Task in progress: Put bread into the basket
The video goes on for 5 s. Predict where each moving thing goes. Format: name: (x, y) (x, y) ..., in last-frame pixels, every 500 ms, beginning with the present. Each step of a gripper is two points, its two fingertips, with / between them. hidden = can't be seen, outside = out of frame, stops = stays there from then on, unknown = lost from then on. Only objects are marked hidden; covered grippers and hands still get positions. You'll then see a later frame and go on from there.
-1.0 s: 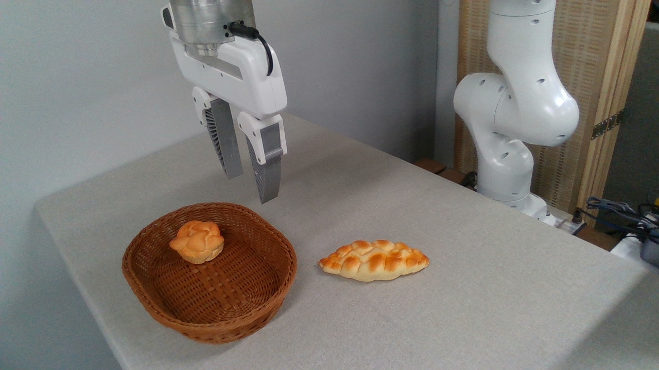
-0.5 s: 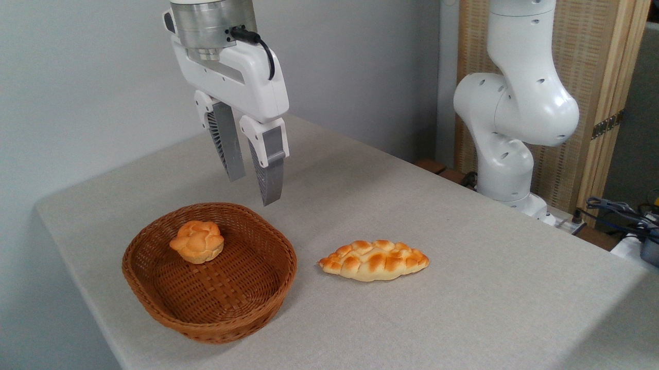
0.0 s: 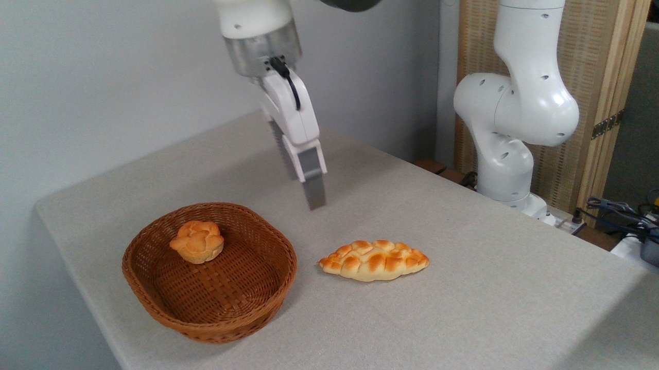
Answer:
long braided bread loaf: (374, 261) (374, 261) (374, 261) (373, 258) (373, 250) (278, 193) (209, 237) (207, 252) (205, 263) stops
robot gripper: (317, 207)/(295, 178) (347, 242)/(339, 210) (374, 274)/(379, 238) (373, 269)/(378, 237) (373, 254)/(375, 234) (287, 195)/(283, 180) (223, 240)/(219, 222) (220, 255)/(216, 236) (217, 255)/(204, 226) (229, 241)/(209, 211) (251, 219)/(223, 193)

